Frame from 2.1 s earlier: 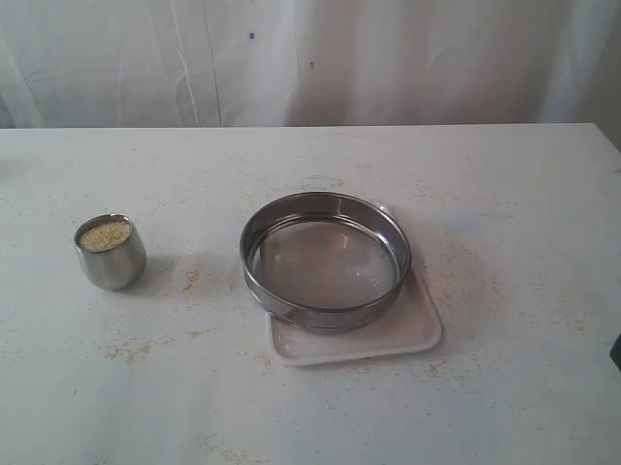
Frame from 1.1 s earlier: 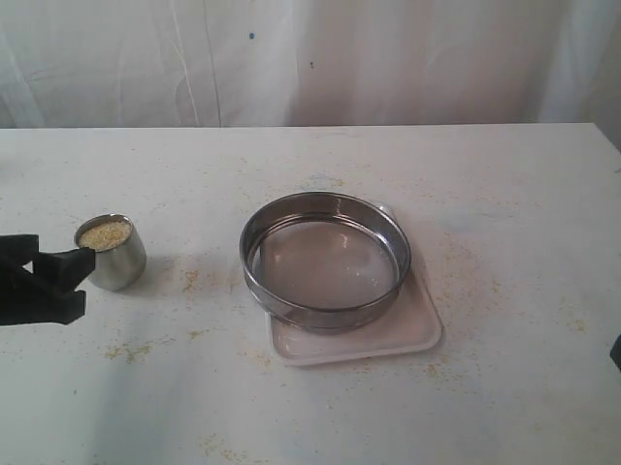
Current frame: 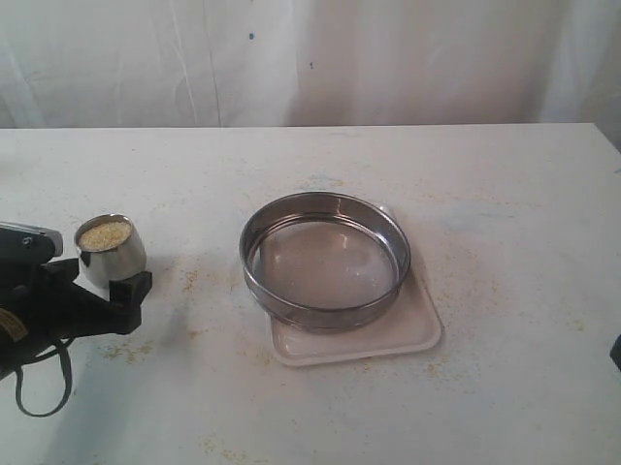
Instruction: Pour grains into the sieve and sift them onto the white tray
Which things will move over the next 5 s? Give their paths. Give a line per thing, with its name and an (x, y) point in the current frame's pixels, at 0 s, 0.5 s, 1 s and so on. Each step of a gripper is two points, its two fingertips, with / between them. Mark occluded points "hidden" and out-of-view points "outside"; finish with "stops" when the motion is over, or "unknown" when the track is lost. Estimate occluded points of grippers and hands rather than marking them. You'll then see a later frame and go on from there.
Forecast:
steel cup: (111, 252) (118, 247) (118, 247) (118, 247) (118, 247) (118, 247) (118, 247) (119, 246) (120, 245) (134, 245) (157, 246)
robot's left gripper: (27, 266)/(101, 261) (37, 257)/(108, 249) (37, 252)/(108, 243) (42, 219)/(111, 210) (35, 236)/(105, 225) (41, 242)/(111, 232) (41, 244)/(110, 234) (44, 229)/(112, 220) (47, 231)/(109, 223) (57, 230)/(116, 224) (97, 229)/(155, 229)

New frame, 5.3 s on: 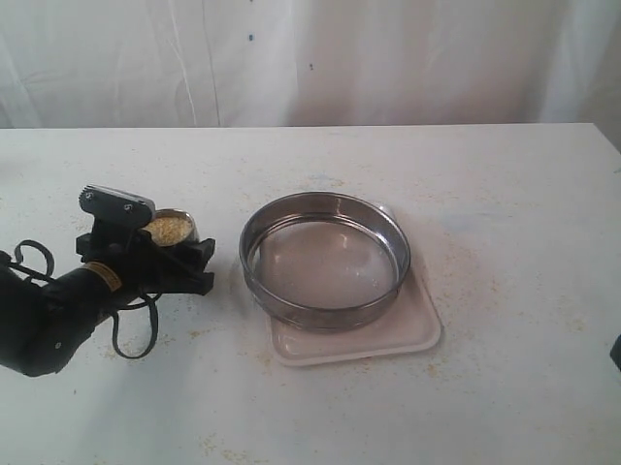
steel cup: (172, 246) (175, 234) (202, 212) (254, 187) (275, 199) (282, 198) (273, 187) (279, 171) (304, 154) (307, 164) (323, 155)
robot's left gripper: (106, 222)/(163, 225) (104, 217)/(162, 221) (118, 189)/(179, 201) (188, 140)/(237, 181) (220, 153)/(248, 209) (242, 151)/(244, 214) (231, 145)/(209, 203) (236, 122)/(199, 170) (280, 123)/(228, 154) (286, 132)/(230, 159) (303, 118)/(244, 150)

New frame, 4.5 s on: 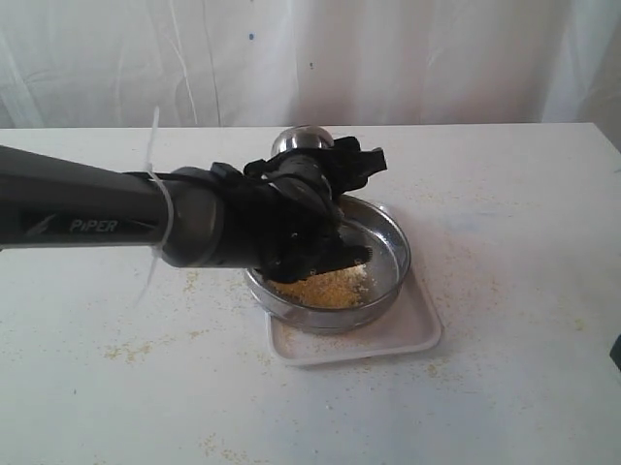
steel cup: (307, 164) (323, 155) (310, 118) hidden (41, 210) (36, 273) (43, 288) stops
robot's left gripper: (286, 132)/(230, 159) (303, 118)/(244, 150) (287, 74)/(235, 123) (91, 55)/(132, 131) outside/(48, 201) outside/(34, 259) outside/(40, 275) outside/(39, 274) outside/(46, 274) outside/(49, 266) outside/(14, 263)

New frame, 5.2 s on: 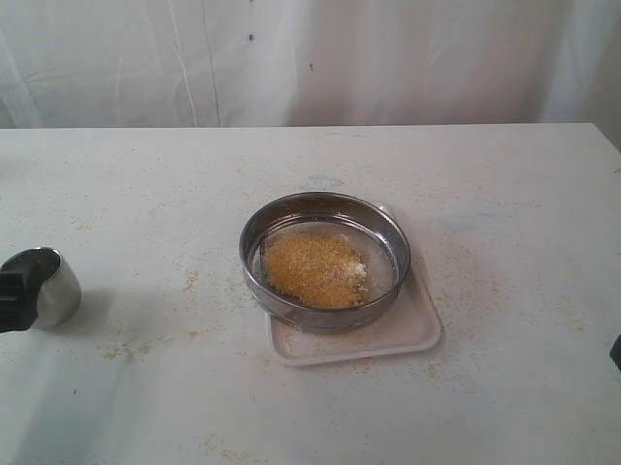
robot's right gripper: outside outside outside outside outside outside outside outside outside outside (426, 200)/(476, 182)

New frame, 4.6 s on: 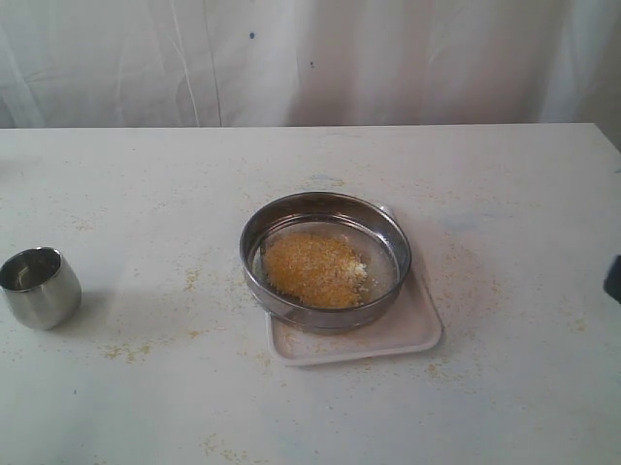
round metal sieve: (325, 262) (325, 262) (325, 262) (325, 262) (329, 264) (332, 262) (330, 250) (340, 245) (342, 238) (343, 234) (340, 225)
robot's right gripper: outside (396, 196)/(449, 176) (369, 214)/(407, 198) (362, 251)/(390, 237) (368, 251)/(374, 248) (385, 238)/(387, 237) (381, 238)/(383, 237) (397, 218)/(400, 217) (388, 199)/(391, 198) (396, 214)/(398, 213) (394, 182)/(397, 182)

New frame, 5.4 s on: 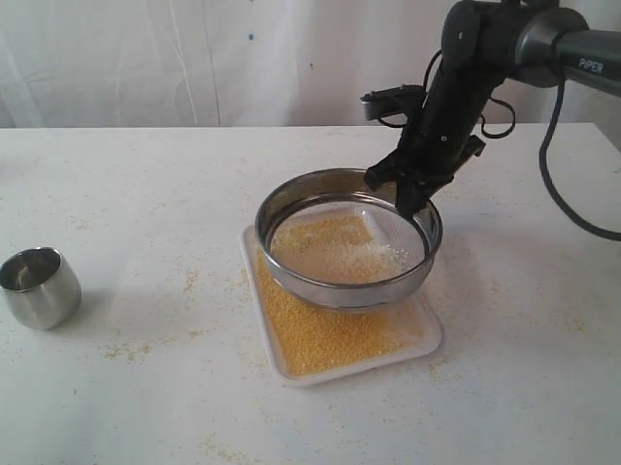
round metal sieve: (348, 240) (341, 248) (334, 255) (322, 247) (308, 244) (305, 238) (316, 243) (327, 247) (320, 238) (315, 241) (316, 254)
robot's right gripper: (400, 216)/(403, 215) (391, 225)/(394, 224) (373, 226)/(376, 225) (379, 223)/(382, 222) (386, 225)/(389, 224) (358, 217)/(360, 216) (371, 215)/(373, 214) (390, 215)/(392, 214) (370, 204)/(372, 204) (380, 212)/(383, 211) (379, 215)/(382, 214)

